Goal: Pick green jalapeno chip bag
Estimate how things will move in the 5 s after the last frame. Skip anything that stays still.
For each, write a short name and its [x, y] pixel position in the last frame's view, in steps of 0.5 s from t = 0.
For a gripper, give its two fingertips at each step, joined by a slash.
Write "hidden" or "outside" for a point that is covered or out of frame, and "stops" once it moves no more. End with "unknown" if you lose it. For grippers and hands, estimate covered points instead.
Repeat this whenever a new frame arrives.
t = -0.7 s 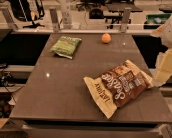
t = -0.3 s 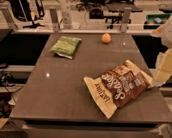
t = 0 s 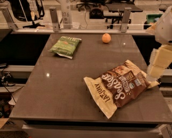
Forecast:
robot gripper with yellow fingers: [151, 79]/[149, 71] [134, 69]/[133, 61] [119, 61]/[119, 54] [105, 54]/[106, 47] [93, 52]/[95, 45] [82, 53]/[85, 46] [74, 54]/[78, 46] [68, 54]/[72, 46] [61, 54]/[66, 46] [57, 56]/[62, 47] [54, 57]/[60, 48]

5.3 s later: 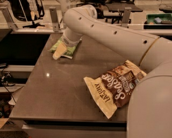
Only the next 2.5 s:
green jalapeno chip bag: [65, 47] [65, 47] [66, 46] [70, 44] [71, 37] [70, 28]
robot gripper with yellow fingers: [55, 58]/[61, 48] [59, 57]/[63, 49] [63, 54]/[65, 49] [68, 49]/[70, 45] [70, 42]/[71, 38] [70, 33]/[71, 30]

